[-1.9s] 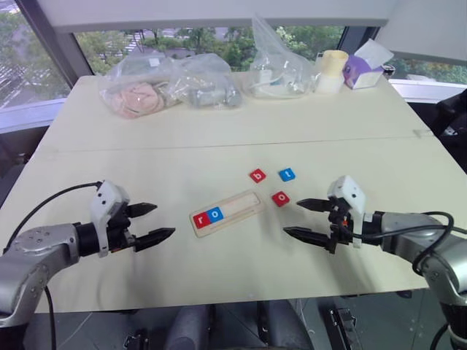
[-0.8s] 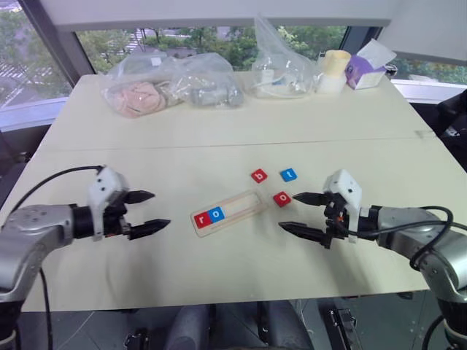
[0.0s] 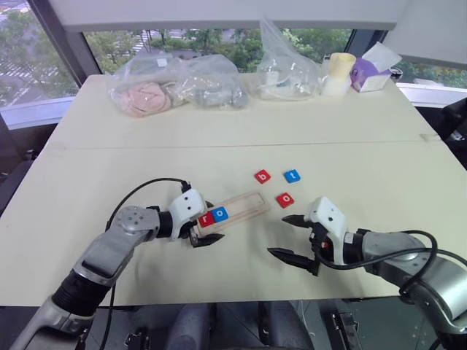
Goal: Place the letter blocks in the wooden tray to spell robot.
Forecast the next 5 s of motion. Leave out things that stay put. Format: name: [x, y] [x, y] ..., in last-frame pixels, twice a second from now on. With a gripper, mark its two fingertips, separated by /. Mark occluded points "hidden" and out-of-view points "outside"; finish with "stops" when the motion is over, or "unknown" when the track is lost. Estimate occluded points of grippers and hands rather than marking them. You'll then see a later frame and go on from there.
wooden tray: [231, 212] [230, 213] [230, 215] [222, 207] [217, 207] stops
red letter r block: [206, 219] [204, 219] [204, 219] [197, 205] [194, 203] stops
blue letter o block: [219, 214] [218, 214] [222, 214] [216, 204] [211, 204] stops
red letter b block: [261, 176] [261, 176] [261, 176] [261, 176] [259, 176] [258, 174] [258, 172] [277, 168] [295, 192] [312, 215] [312, 215]
left gripper: [215, 206]/[225, 236] [210, 206]/[222, 234] [210, 206]/[218, 233] [205, 194]/[205, 220] [199, 193]/[198, 222] [188, 185]/[194, 213] [177, 173]/[190, 199] [188, 175]/[200, 205] [197, 180]/[209, 210] [207, 185]/[217, 215] [204, 203]/[209, 240]
right gripper: [281, 219]/[267, 249] [278, 218]/[264, 247] [280, 215]/[265, 244] [293, 202]/[274, 224] [291, 174]/[268, 191] [280, 165]/[261, 181] [268, 162]/[254, 176] [282, 157]/[266, 168] [301, 181]/[280, 188] [321, 204]/[293, 209] [322, 201]/[304, 225]

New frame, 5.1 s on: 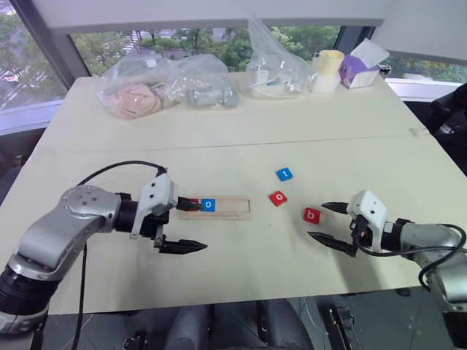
red letter b block: [312, 215] [312, 215] [250, 185] [222, 203] stops
red letter o block: [278, 198] [278, 198] [278, 198] hidden hidden [278, 198] hidden [278, 198] [279, 201] [284, 212] [283, 216]
left gripper: [204, 207]/[208, 246] [197, 209]/[202, 246] [161, 195]/[171, 223] [165, 203]/[177, 232] [168, 203]/[180, 231] [169, 201]/[181, 230] [176, 194]/[189, 222] [201, 187]/[214, 219] [201, 188]/[213, 218] [203, 191]/[215, 221] [202, 193]/[212, 225]
right gripper: [320, 205]/[306, 233] [314, 209]/[307, 222] [252, 178]/[247, 192] [222, 195]/[219, 211] [222, 195]/[220, 215] [232, 168]/[225, 198] [258, 172]/[244, 197] [297, 183]/[272, 195] [286, 192]/[272, 202] [293, 199]/[275, 208] [299, 189]/[273, 204]

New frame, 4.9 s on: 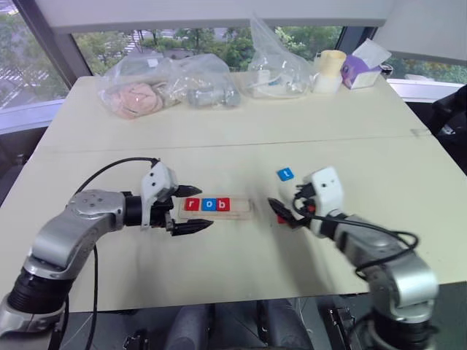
red letter o block: [283, 216] [283, 216] [265, 209] [246, 202] [238, 204] stops
blue letter t block: [285, 174] [285, 174] [285, 174] [285, 174] [285, 174] hidden [285, 174] [285, 174] [296, 186] [298, 212] [298, 212]
left gripper: [203, 191]/[214, 222] [201, 203]/[205, 241] [188, 202]/[195, 237] [176, 201]/[186, 233] [178, 202]/[189, 233] [181, 201]/[192, 233] [190, 168]/[207, 196] [201, 175]/[215, 203] [202, 192]/[216, 222] [207, 193]/[219, 225] [205, 196]/[213, 230]
right gripper: [298, 187]/[268, 198] [300, 198]/[292, 229] [274, 196]/[270, 220] [249, 193]/[247, 210] [239, 196]/[238, 211] [238, 179]/[237, 208] [286, 167]/[267, 182] [289, 164]/[275, 176] [303, 181]/[287, 186] [307, 202]/[278, 203] [319, 193]/[304, 214]

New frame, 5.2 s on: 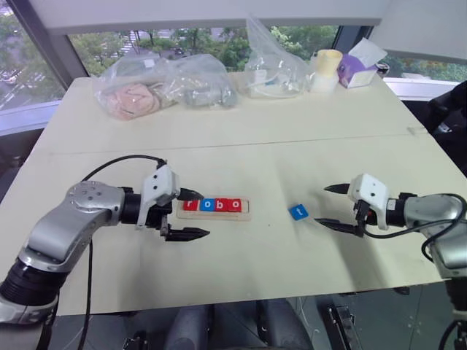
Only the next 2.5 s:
blue letter t block: [298, 212] [298, 212] [278, 204] [253, 196] [250, 204] [245, 204]
left gripper: [204, 198]/[210, 233] [201, 202]/[209, 237] [194, 202]/[203, 235] [188, 198]/[199, 231] stops
right gripper: [323, 189]/[314, 219] [298, 200]/[298, 220] [279, 196]/[279, 211] [256, 188]/[254, 203] [252, 196]/[252, 211] [245, 196]/[245, 211]

